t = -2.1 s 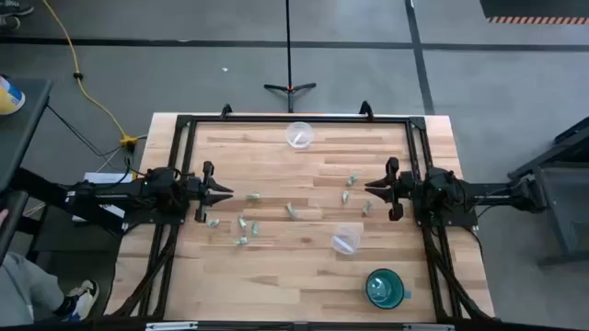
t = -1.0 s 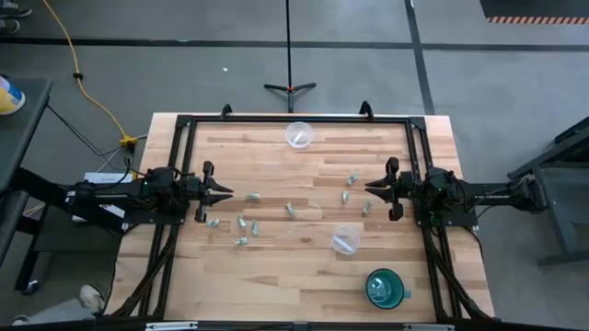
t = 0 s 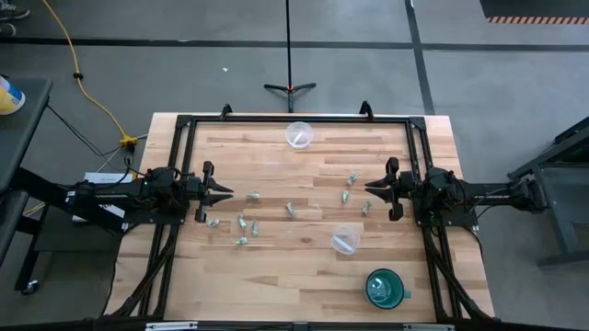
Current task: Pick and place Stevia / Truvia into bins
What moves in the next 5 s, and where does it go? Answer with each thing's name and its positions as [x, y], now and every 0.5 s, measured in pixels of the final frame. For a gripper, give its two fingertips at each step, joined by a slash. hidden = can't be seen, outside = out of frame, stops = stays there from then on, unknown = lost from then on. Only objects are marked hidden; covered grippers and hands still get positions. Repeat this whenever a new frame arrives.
robot's right gripper: [365, 188]/[365, 185] [365, 188]/[365, 185] [365, 188]/[365, 185] [365, 188]/[365, 185] [367, 173]/[368, 170] [361, 191]/[361, 178] [363, 209]/[362, 198] [343, 189]/[345, 179] [366, 206]/[366, 194] [369, 211]/[368, 201] [368, 214]/[366, 206]

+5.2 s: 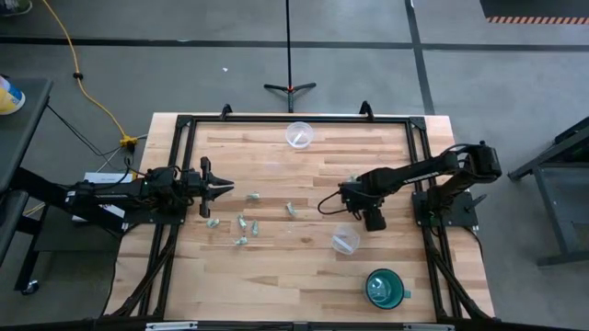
robot's right gripper: [367, 214]/[365, 205] [366, 209]/[366, 208] [363, 203]/[363, 203] [345, 224]/[345, 223] [344, 240]/[344, 240] [346, 241]/[343, 236] [341, 208]/[338, 199] [341, 202]/[338, 194] [346, 202]/[344, 196] [332, 204]/[332, 203] [343, 236]/[343, 236]

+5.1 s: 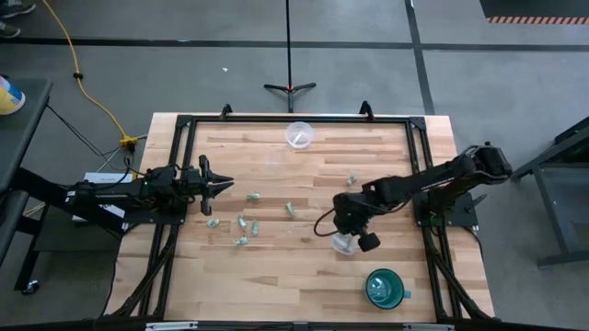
green sweetener packet 3: [352, 179] hidden hidden hidden hidden hidden hidden hidden [343, 239] stops
robot's left gripper: [233, 179]/[234, 183] [233, 179]/[234, 183] [233, 179]/[234, 183] [233, 179]/[234, 183] [233, 179]/[234, 183] [233, 179]/[234, 183] [233, 178]/[234, 182] [233, 178]/[234, 182] [233, 178]/[234, 182] [233, 177]/[233, 182] [239, 169]/[242, 183]
robot's right gripper: [343, 233]/[343, 232] [339, 215]/[335, 203] [348, 185]/[347, 173] [351, 187]/[349, 177] [350, 183]/[349, 182] [342, 223]/[342, 223] [341, 238]/[338, 234] [311, 221]/[309, 216] [334, 188]/[334, 187] [364, 185]/[364, 185] [365, 184]/[365, 184]

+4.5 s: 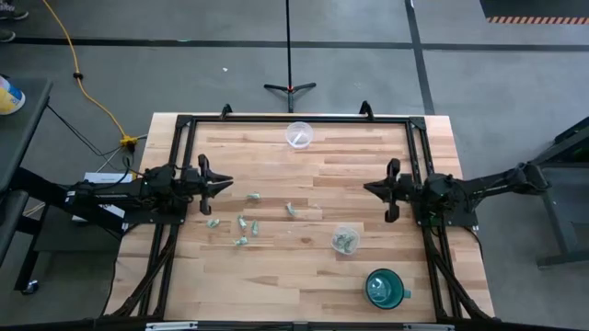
green sweetener packet 4: [253, 196] [253, 196] [253, 196] [253, 196] hidden hidden hidden hidden [302, 141] stops
robot's left gripper: [233, 177]/[233, 182] [239, 169]/[242, 183] [254, 183]/[257, 199] [254, 189]/[256, 203] [257, 195]/[257, 196] [287, 145]/[287, 145] [301, 131]/[302, 131] [295, 148]/[295, 162] [297, 198]/[291, 210] [294, 206]/[289, 214] [292, 203]/[292, 203]

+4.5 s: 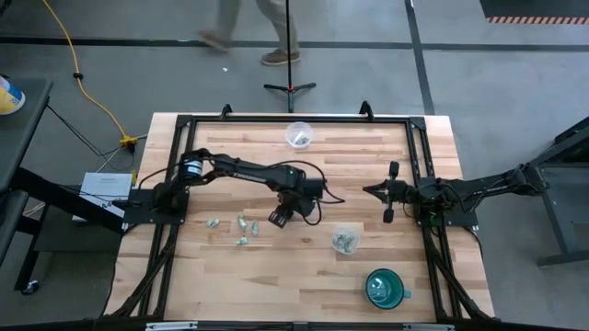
robot's left gripper: [294, 206]/[289, 214] [292, 203]/[292, 203] [302, 139]/[302, 140] [289, 140]/[289, 150] [260, 200]/[263, 211] [257, 216]/[267, 224] [253, 225]/[264, 231] [257, 222]/[267, 228] [249, 221]/[259, 228] [252, 218]/[254, 231] [253, 221]/[252, 231]

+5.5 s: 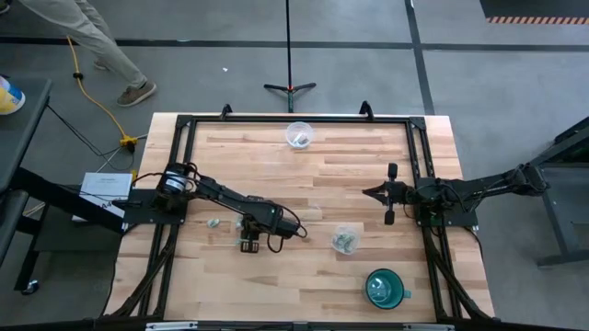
robot's left gripper: [248, 223]/[247, 233] [250, 225]/[250, 225] [296, 186]/[296, 186] [308, 138]/[308, 138] [302, 126]/[303, 134] [263, 172]/[270, 186] [253, 210]/[260, 225] [230, 211]/[238, 224] [226, 215]/[238, 224] [231, 216]/[244, 222] [230, 219]/[241, 226]

